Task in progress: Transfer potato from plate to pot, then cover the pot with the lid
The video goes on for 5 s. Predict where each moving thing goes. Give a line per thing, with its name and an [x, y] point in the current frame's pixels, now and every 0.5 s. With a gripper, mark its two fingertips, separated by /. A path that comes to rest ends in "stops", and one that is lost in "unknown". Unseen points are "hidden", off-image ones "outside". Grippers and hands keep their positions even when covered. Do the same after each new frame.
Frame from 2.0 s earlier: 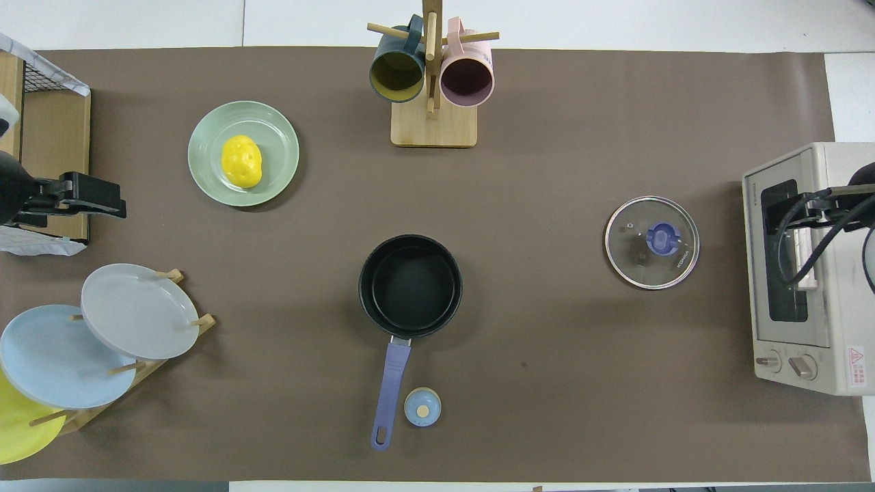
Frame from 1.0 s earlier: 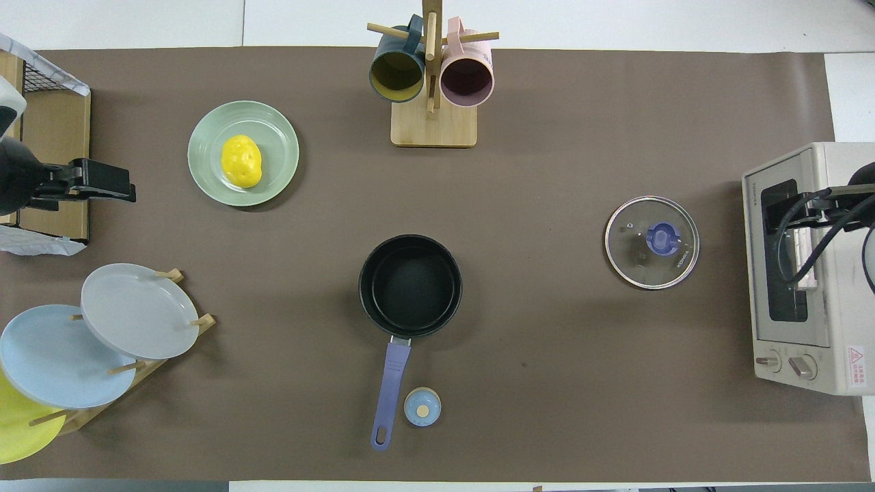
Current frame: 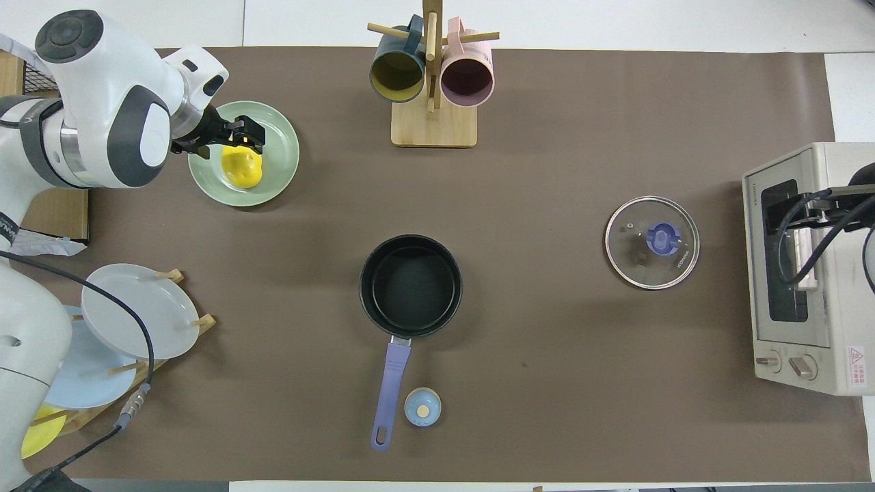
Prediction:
yellow potato: [242, 161] [242, 161] [242, 161] [242, 161] [244, 147] [362, 248] [401, 298] hidden hidden [413, 301] [413, 301]
robot's left gripper: [255, 147]/[207, 153] [256, 153]/[209, 162] [258, 154]/[212, 165] [257, 158]/[226, 165] [257, 134]/[220, 145] [382, 246]/[342, 255] [420, 295]/[385, 301] [427, 296]/[394, 302] [432, 301]/[399, 306] [430, 286]/[382, 294] [340, 220]/[279, 234]
robot's right gripper: [844, 223]/[771, 226] [844, 223]/[771, 226] [825, 218]/[753, 224] [758, 203]/[695, 214] [715, 190]/[663, 207] [704, 190]/[655, 209] [682, 213]/[637, 229] [678, 226]/[634, 242] [677, 231]/[638, 246] [673, 234]/[643, 245] [667, 217]/[634, 231]

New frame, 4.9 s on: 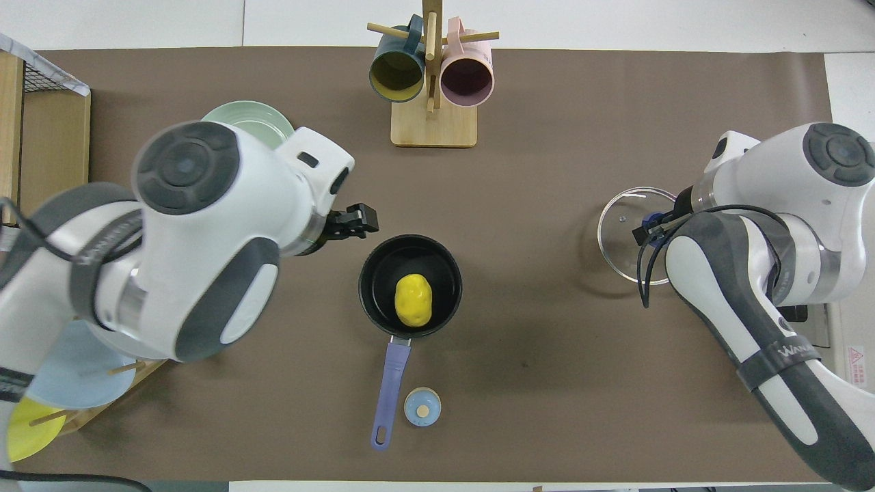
glass lid with blue knob: [647, 236] [609, 225] [488, 248] hidden hidden hidden hidden [407, 283] stops
robot's left gripper: [368, 235]/[309, 248] [161, 202]/[92, 207] [113, 217]/[42, 220] [111, 229]/[38, 231] [104, 223]/[30, 225] stops
robot's right gripper: [670, 224]/[639, 237] [628, 209]/[590, 224] [509, 240]/[467, 251] [423, 252]/[383, 260] [418, 263]/[379, 270] [428, 274]/[390, 281] [426, 275]/[389, 280] [430, 279]/[393, 284] stops

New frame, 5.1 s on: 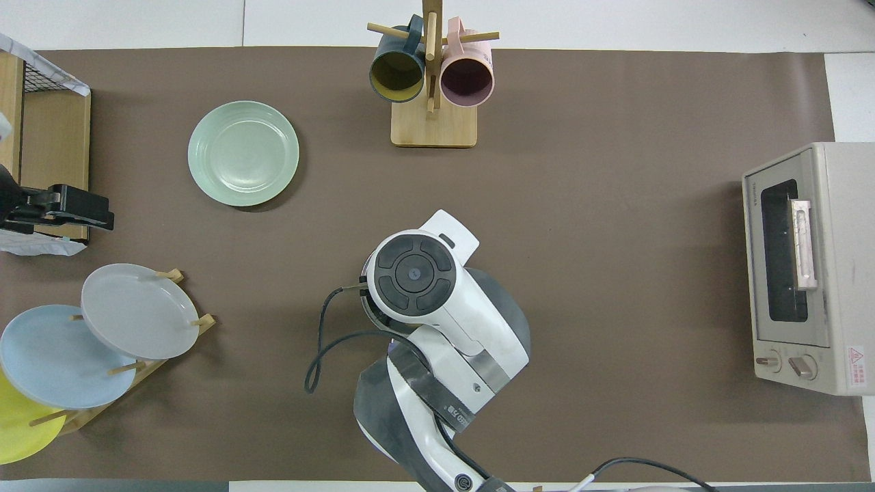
robot's right gripper: [429, 283]/[392, 285] [434, 283]/[389, 286] [451, 265]/[393, 267] [615, 217]/[549, 217] [737, 211]/[665, 214] [759, 212]/[688, 216] [780, 233]/[709, 240] [785, 231]/[714, 238] [789, 225]/[718, 232] [812, 223]/[741, 230] [818, 224]/[747, 230]

